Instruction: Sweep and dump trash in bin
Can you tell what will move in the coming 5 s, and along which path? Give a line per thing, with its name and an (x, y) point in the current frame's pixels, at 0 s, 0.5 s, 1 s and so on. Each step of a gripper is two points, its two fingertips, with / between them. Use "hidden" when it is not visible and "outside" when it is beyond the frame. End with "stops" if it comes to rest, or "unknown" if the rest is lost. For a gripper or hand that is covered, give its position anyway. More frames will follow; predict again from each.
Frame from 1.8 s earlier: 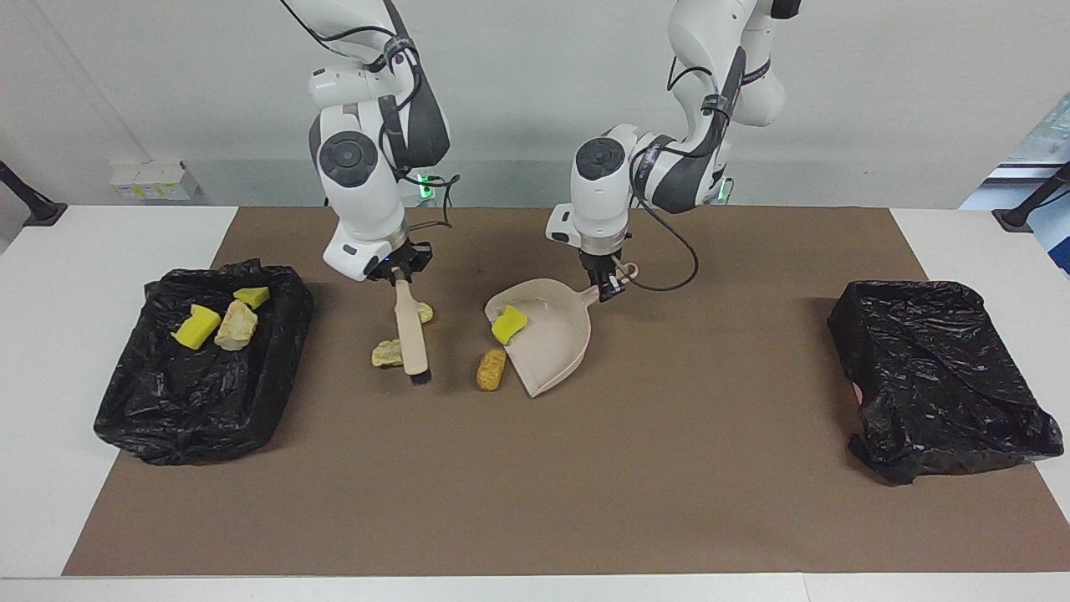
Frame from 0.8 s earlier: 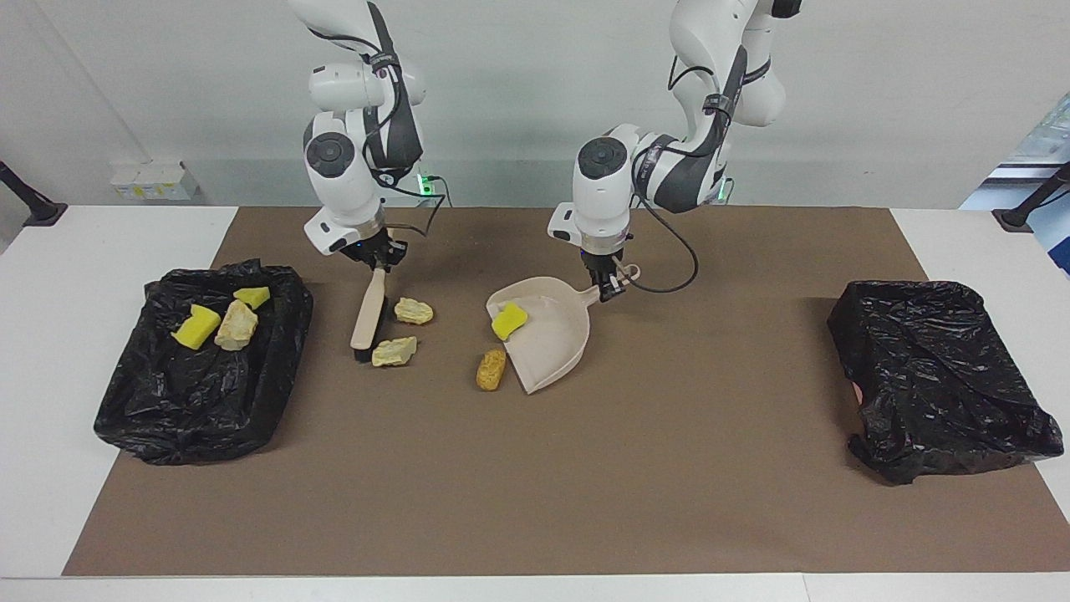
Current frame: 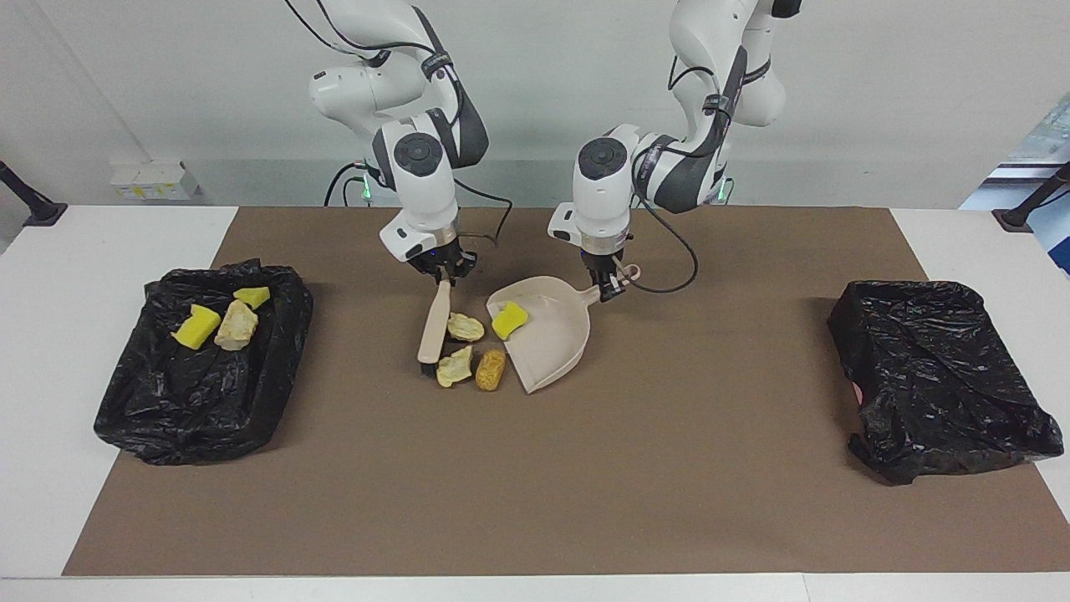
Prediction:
beige hand brush: (436, 323) (509, 314) (515, 299) (490, 289) (492, 269) (524, 251) (547, 258) (551, 273) (540, 274) stops
beige dustpan: (547, 328) (547, 328) (548, 326) (556, 323) (583, 321) (669, 322) (798, 323) (915, 328) (981, 335) (1018, 333) (1043, 323)
yellow sponge piece: (508, 319) (541, 301) (545, 299) (551, 297) (580, 296) (661, 295) (784, 293) (896, 298) (953, 305) (985, 303) (1009, 293)
golden-brown nugget: (490, 370) (559, 344) (571, 332) (576, 331) (605, 332) (698, 333) (835, 332) (957, 336) (1003, 346) (974, 349) (945, 355)
small pale food scrap: (465, 328) (534, 322) (543, 323) (547, 321) (575, 319) (660, 319) (787, 319) (899, 323) (949, 331) (931, 346) (899, 357)
large pale food scrap: (455, 366) (528, 363) (552, 355) (554, 350) (581, 350) (673, 352) (809, 351) (928, 355) (974, 366) (946, 382) (920, 391)
robot's left gripper: (597, 289)/(604, 300) (598, 289)/(605, 300) (598, 289)/(605, 301) (608, 293)/(612, 305) (635, 296)/(640, 309) (734, 288)/(741, 301) (869, 287)/(880, 301) (999, 288)/(1013, 302) outside outside outside
robot's right gripper: (441, 283)/(453, 284) (487, 280)/(498, 277) (491, 260)/(502, 256) (456, 251)/(468, 247) (474, 226)/(486, 223) (513, 209)/(524, 208) (536, 219)/(547, 218) (544, 243)/(555, 243) (519, 243)/(554, 243) (468, 230)/(517, 226) (359, 242)/(415, 230)

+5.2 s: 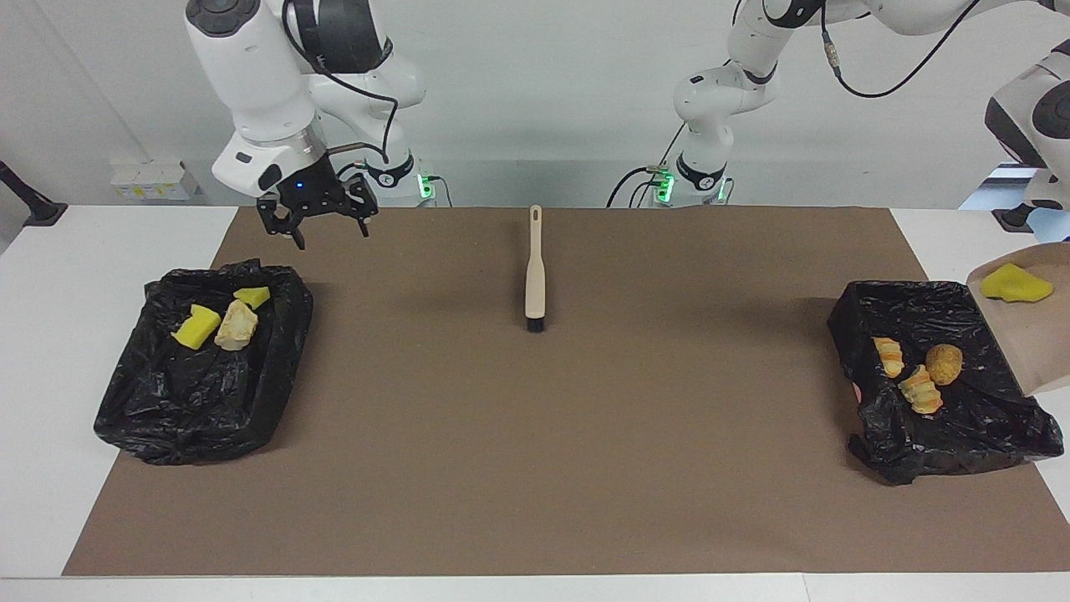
beige dustpan: (1050, 314) (972, 334) (941, 350) (985, 329) (1016, 307) (1020, 308) (971, 333) (874, 373) (756, 411) (647, 418) (599, 431)
yellow sponge piece: (1015, 284) (898, 313) (860, 347) (904, 337) (933, 325) (942, 325) stops
robot's left gripper: outside (1061, 281)/outside (1003, 290)/(1022, 303) (1030, 265)/(1051, 276) outside outside (1067, 272)/outside (933, 314)/(950, 328) (776, 339)/(794, 347) (659, 343)/(676, 347) (588, 346)/(605, 349)
robot's right gripper: (304, 245)/(362, 234) (210, 243)/(271, 235) (222, 216)/(280, 216) (230, 213)/(289, 214) stops

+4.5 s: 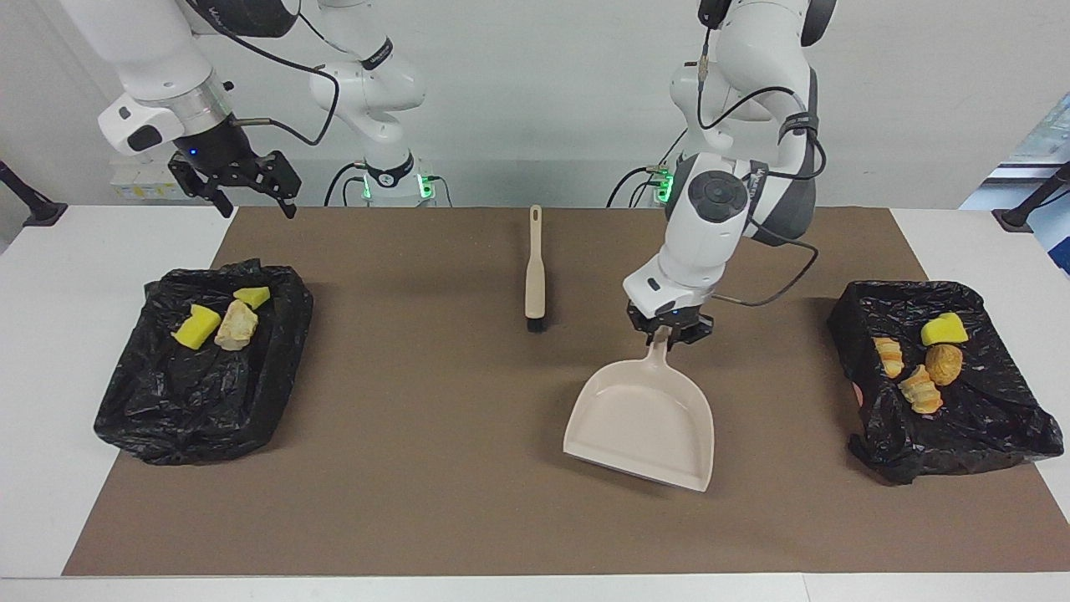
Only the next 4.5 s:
beige dustpan: (642, 418) (597, 432) (551, 446) stops
robot's left gripper: (653, 343)/(670, 347) (585, 347)/(602, 349) (537, 379)/(553, 380) (531, 377)/(561, 380) (591, 342)/(641, 344) (728, 288)/(783, 296) (814, 235)/(877, 242) (842, 204)/(908, 211) (835, 204)/(899, 211) (833, 198)/(895, 205)

